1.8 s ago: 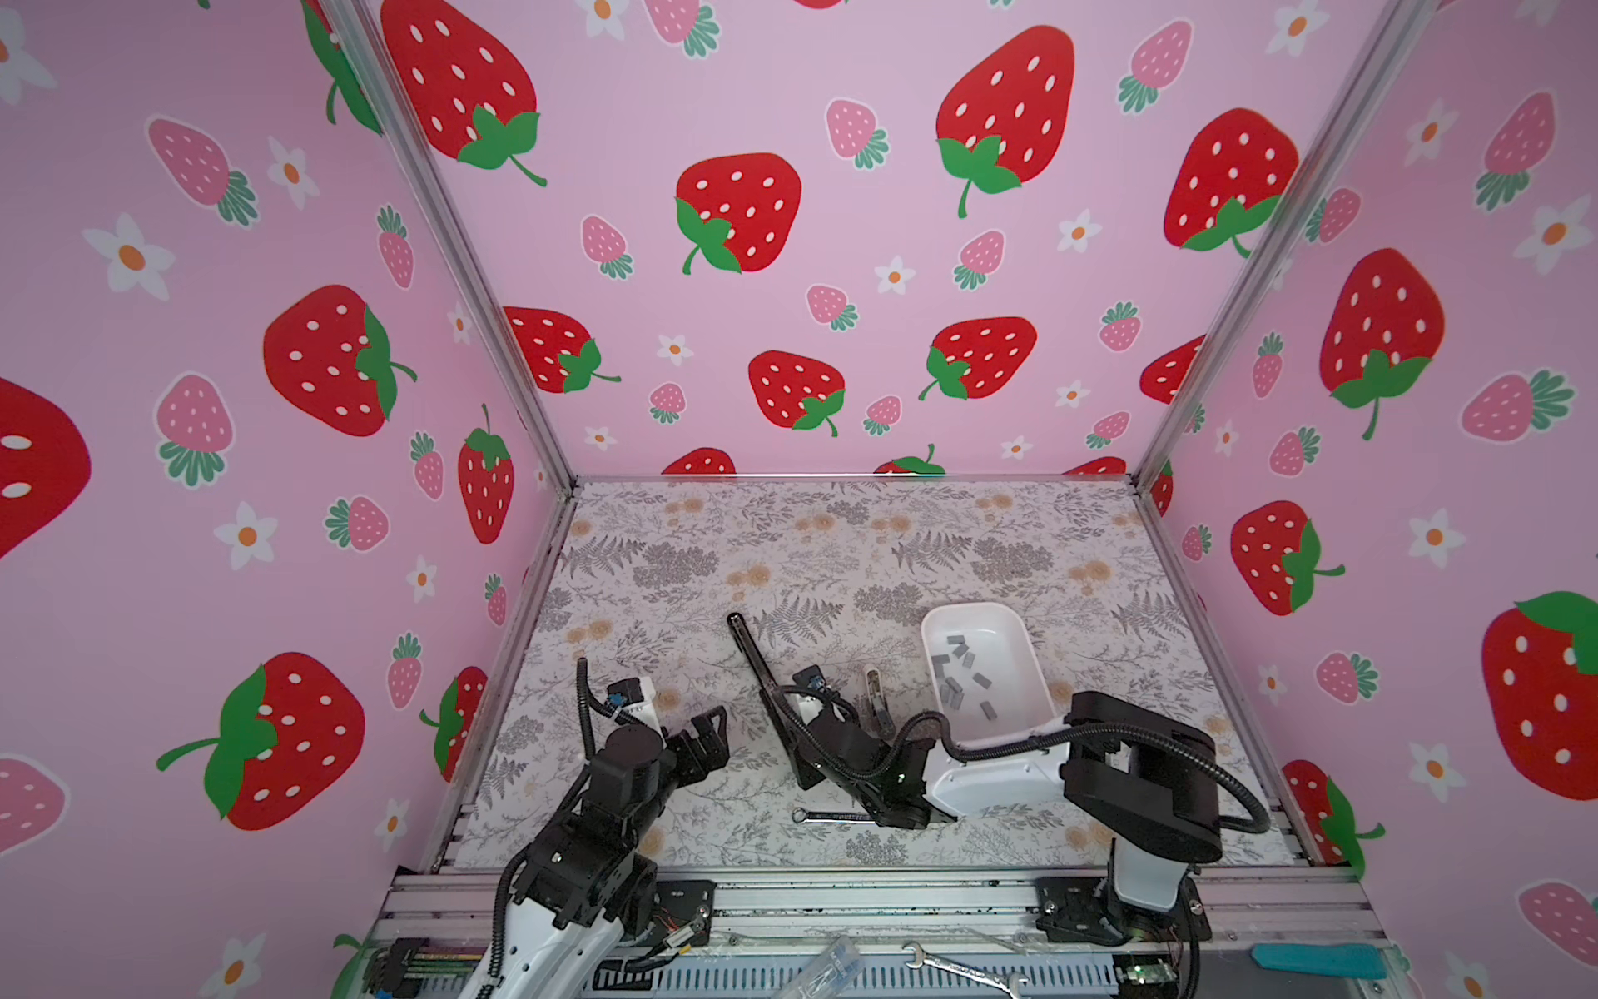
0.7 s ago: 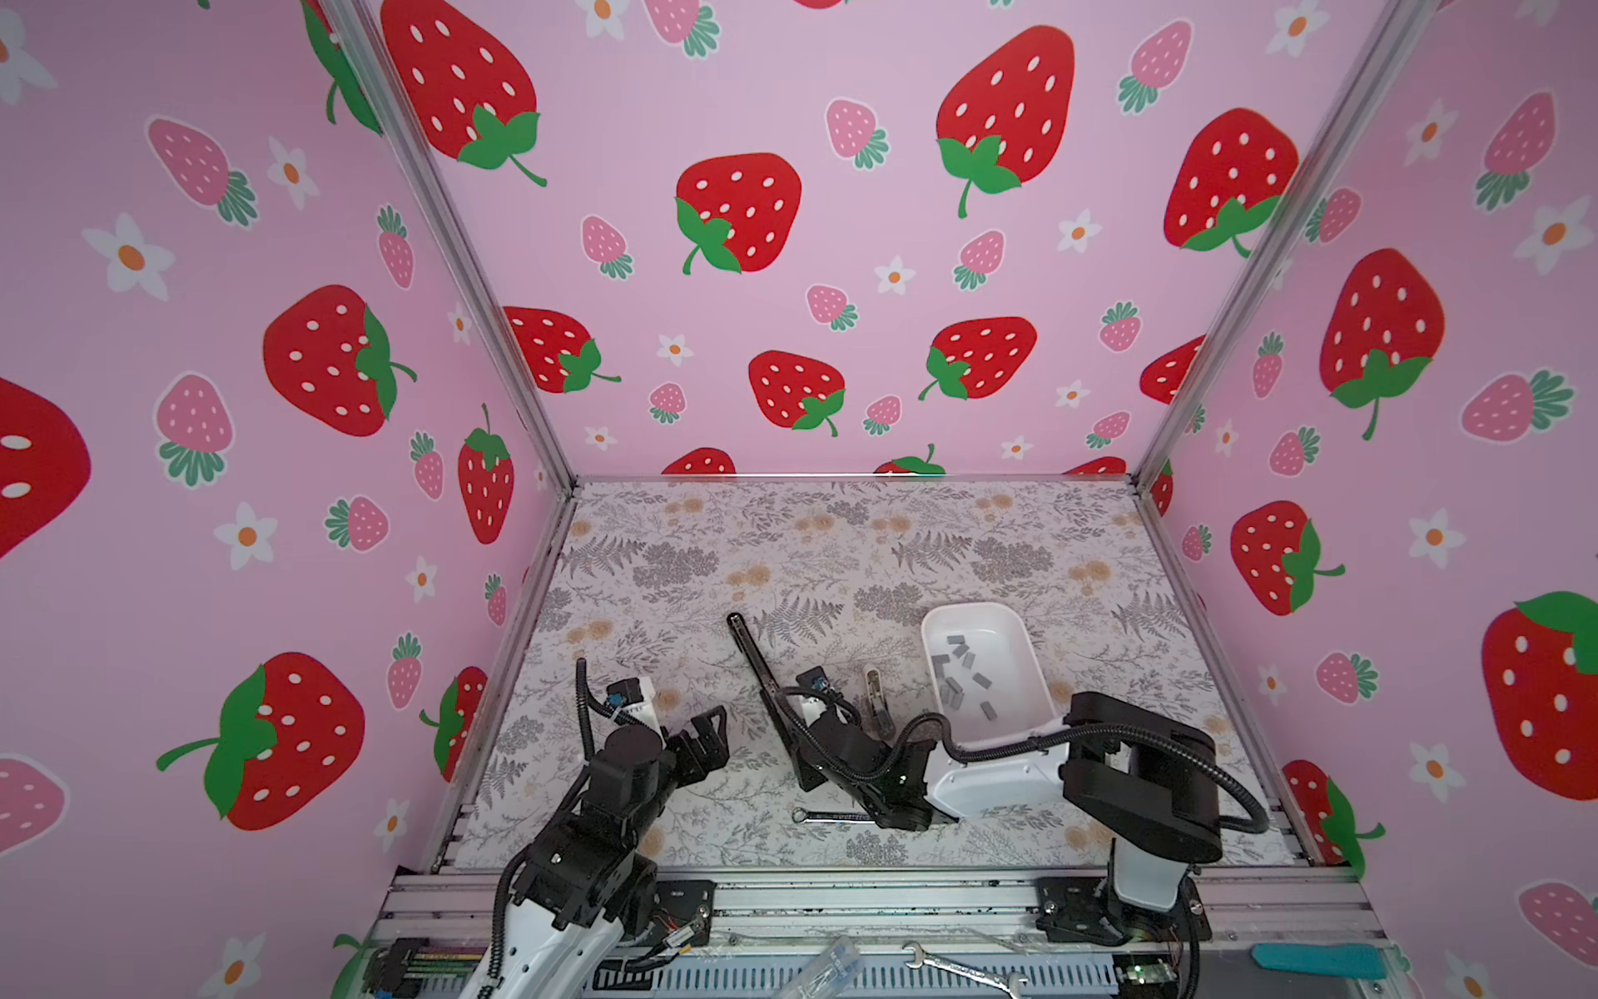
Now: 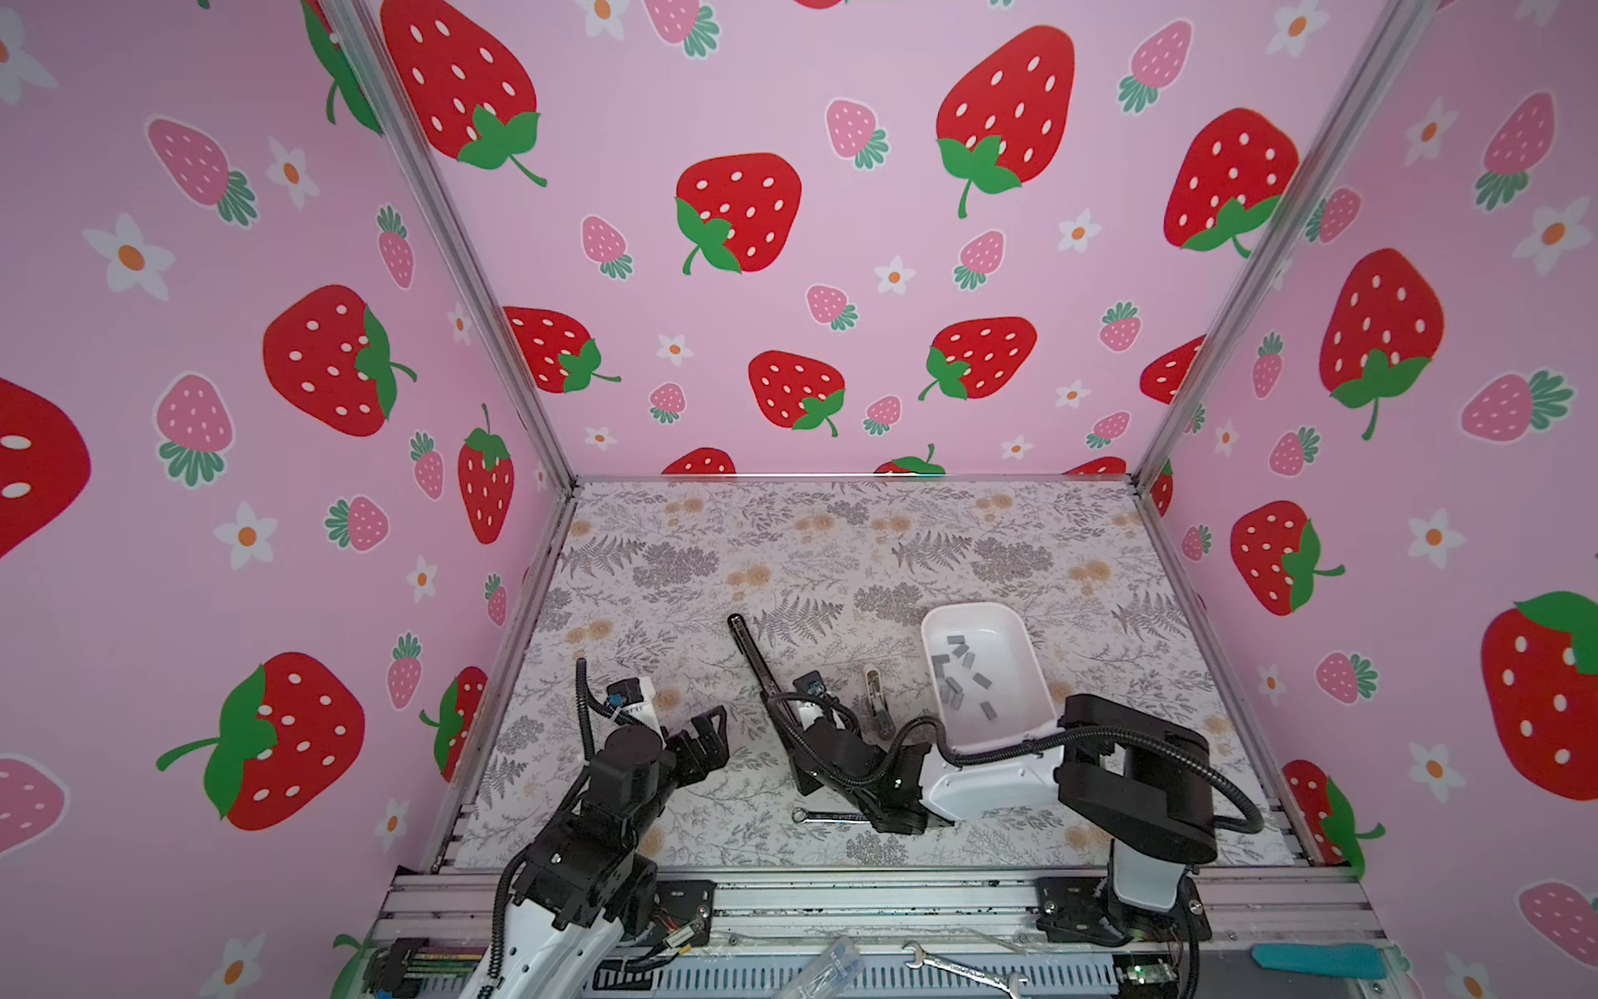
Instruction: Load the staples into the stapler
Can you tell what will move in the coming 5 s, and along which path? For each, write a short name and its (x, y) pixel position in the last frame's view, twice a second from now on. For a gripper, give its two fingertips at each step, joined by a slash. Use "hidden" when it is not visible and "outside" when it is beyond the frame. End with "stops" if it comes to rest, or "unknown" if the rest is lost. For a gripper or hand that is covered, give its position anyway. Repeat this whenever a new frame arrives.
robot's right gripper: (791, 734)/(796, 731) (786, 731)/(792, 729) (787, 732)/(793, 729) (789, 738)/(802, 733) (785, 712)/(805, 703) (876, 658)/(906, 652) (970, 655)/(998, 657) (967, 668)/(986, 668) stops

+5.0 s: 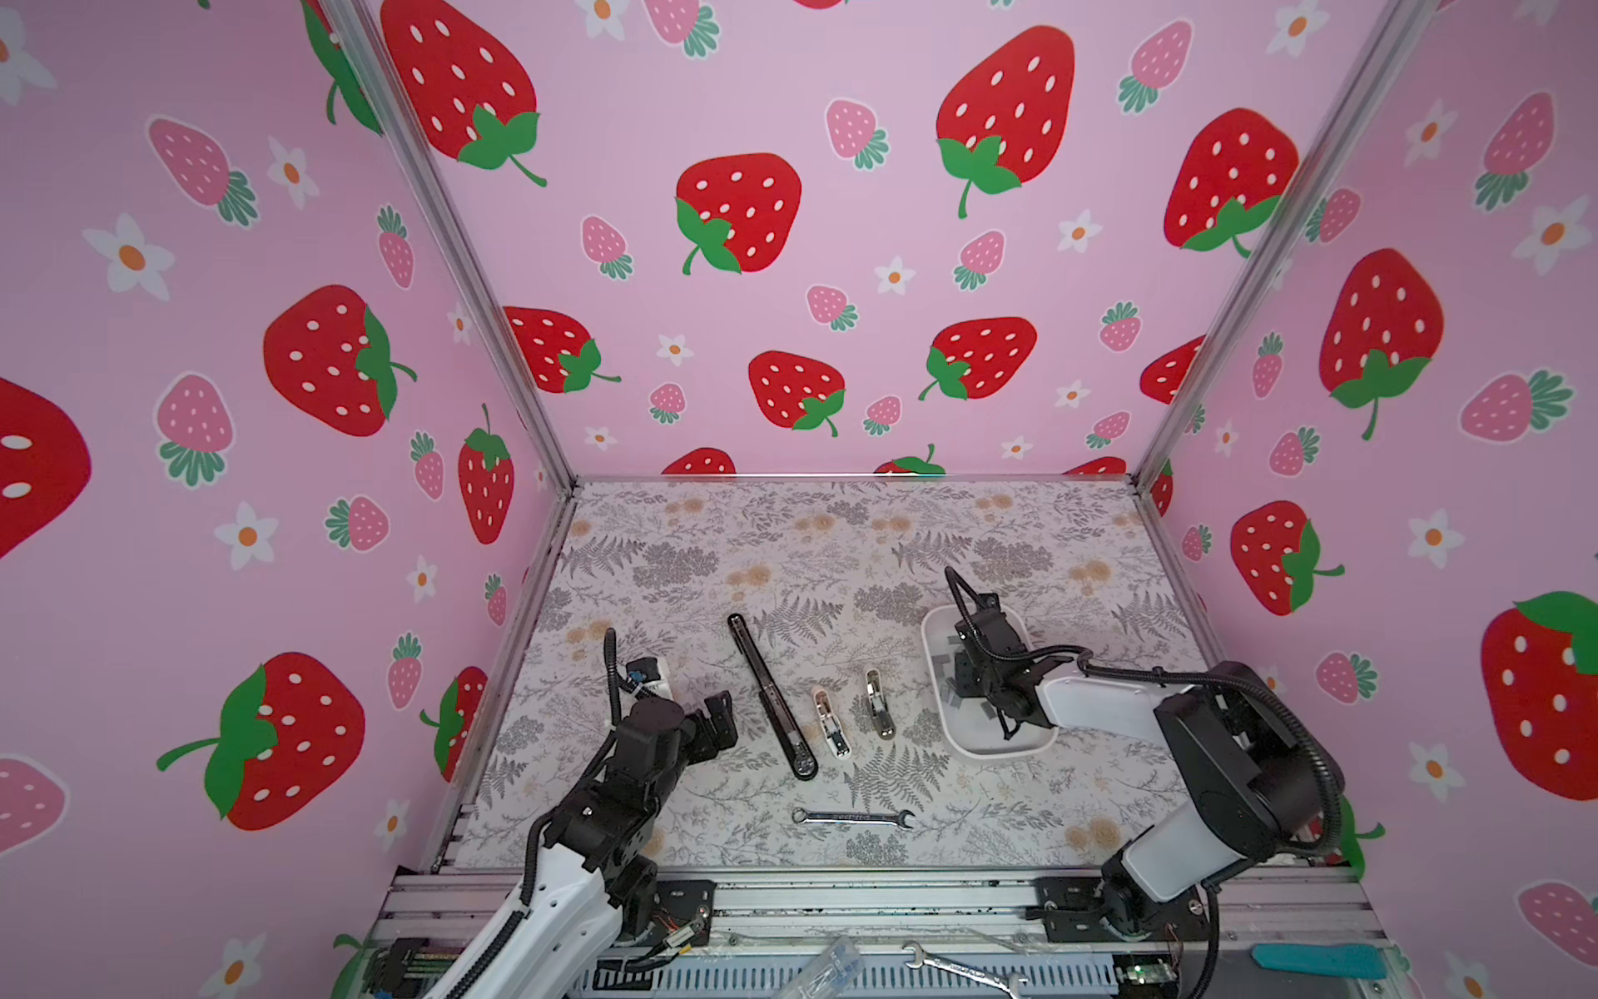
robot's left gripper: (671, 712)/(727, 696) (671, 712)/(727, 696) (671, 712)/(727, 696) (680, 720)/(735, 704) (690, 730)/(741, 715) stops
robot's right gripper: (969, 664)/(986, 665) (966, 655)/(982, 657) (969, 655)/(976, 656) (981, 648)/(987, 649) (964, 646)/(969, 646) (896, 697)/(901, 694) (841, 736)/(847, 732) stops

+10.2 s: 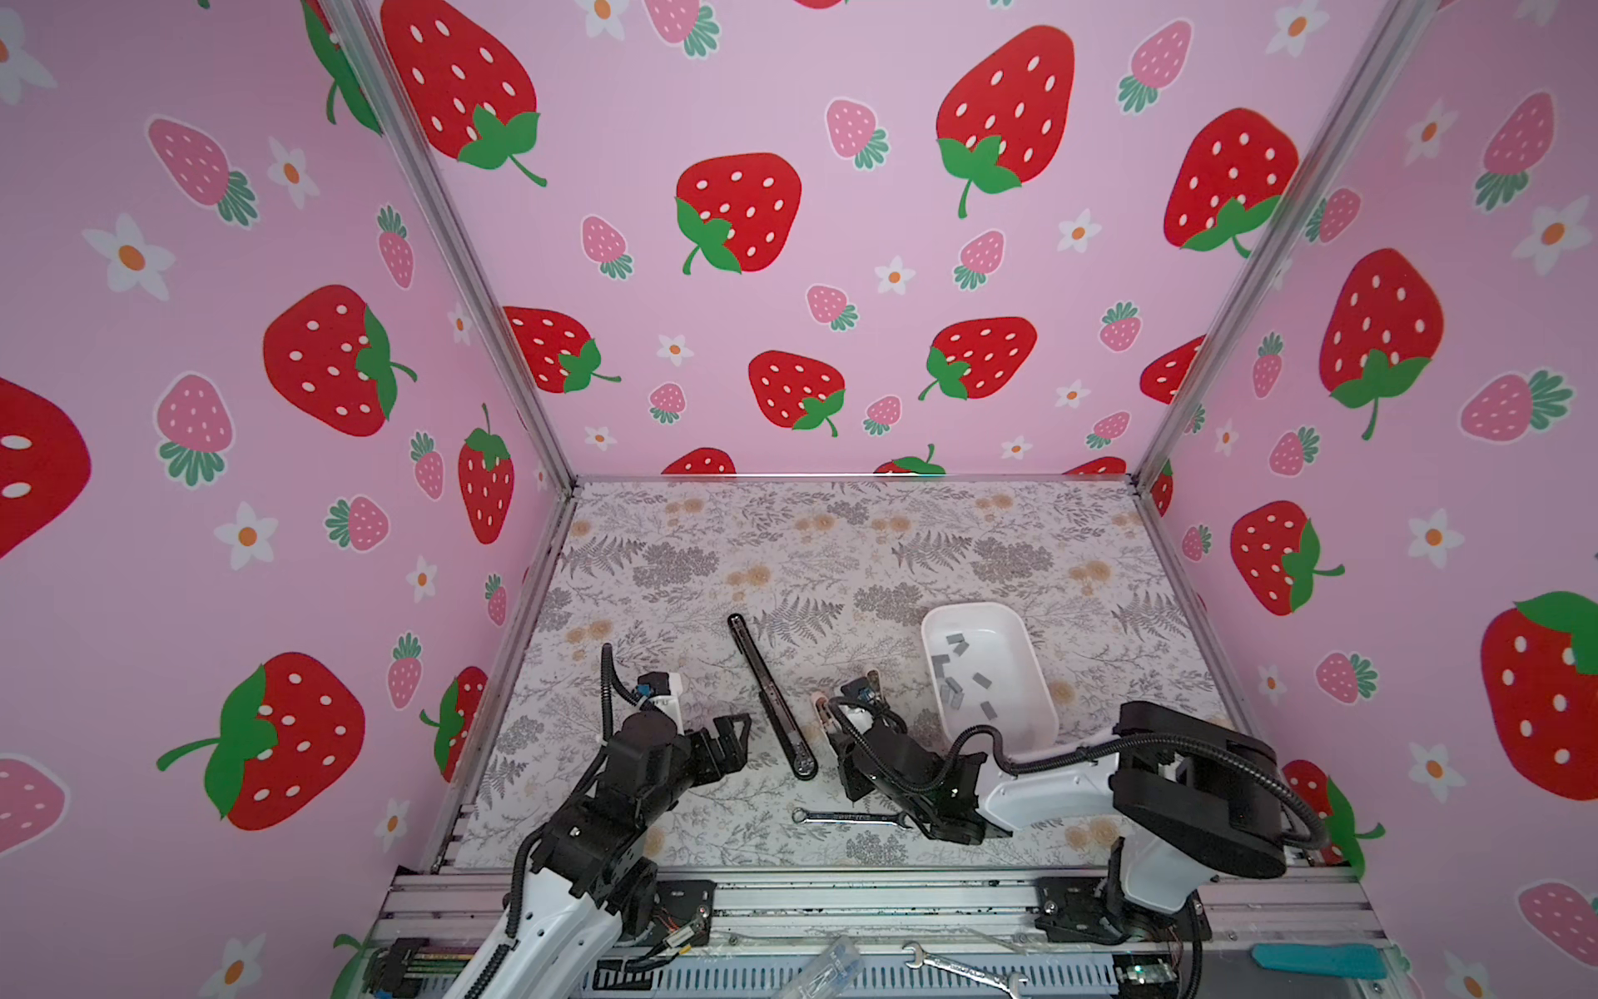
robot's left gripper: (696, 733)/(747, 719) (696, 733)/(747, 719) (696, 731)/(746, 716) (690, 676)/(747, 670) (679, 677)/(735, 667) stops
robot's right gripper: (830, 739)/(842, 734) (834, 729)/(848, 723) (915, 664)/(935, 661) (977, 646)/(997, 649) (950, 632)/(967, 634) (950, 637)/(969, 639) (956, 646)/(974, 647) stops

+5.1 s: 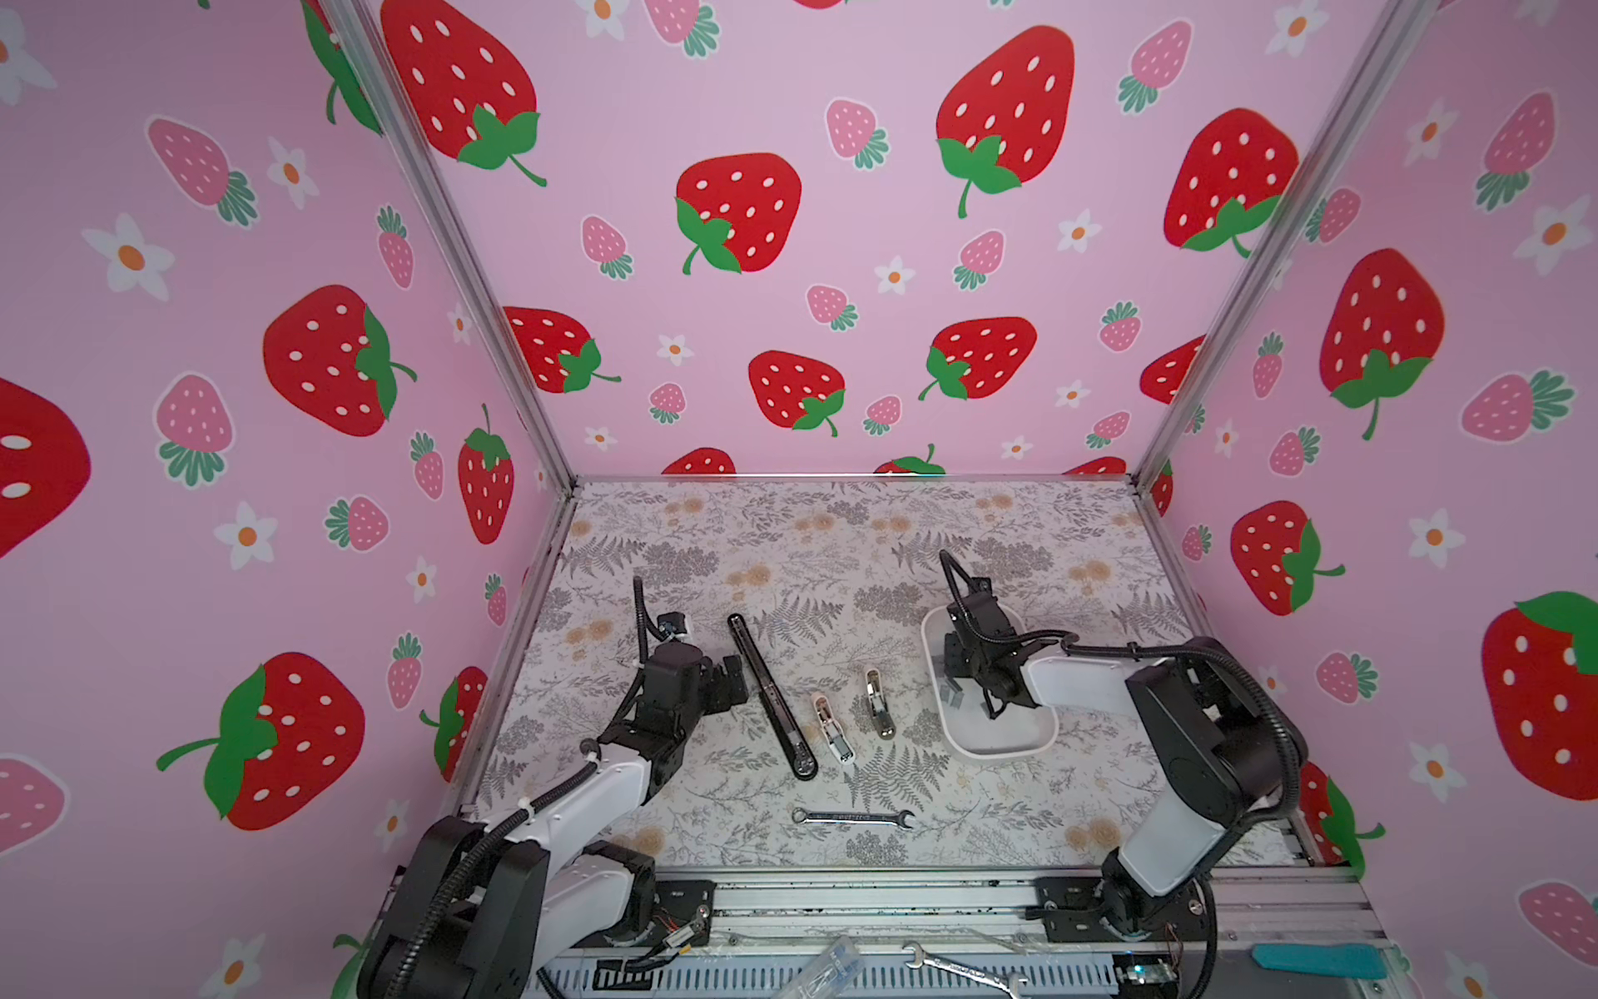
robot's left gripper: (681, 670)/(737, 660) (681, 670)/(737, 660) (681, 670)/(737, 660) (681, 670)/(737, 660) (681, 670)/(737, 660) (686, 664)/(741, 654) (703, 698)/(750, 689) (690, 724)/(738, 713) stops
robot's right gripper: (958, 645)/(974, 647) (962, 642)/(972, 643) (968, 647)/(975, 647) (966, 643)/(976, 644) (968, 642)/(974, 643) (971, 621)/(976, 622) (911, 662)/(916, 660) (884, 693)/(889, 690) (877, 707)/(883, 704) stops

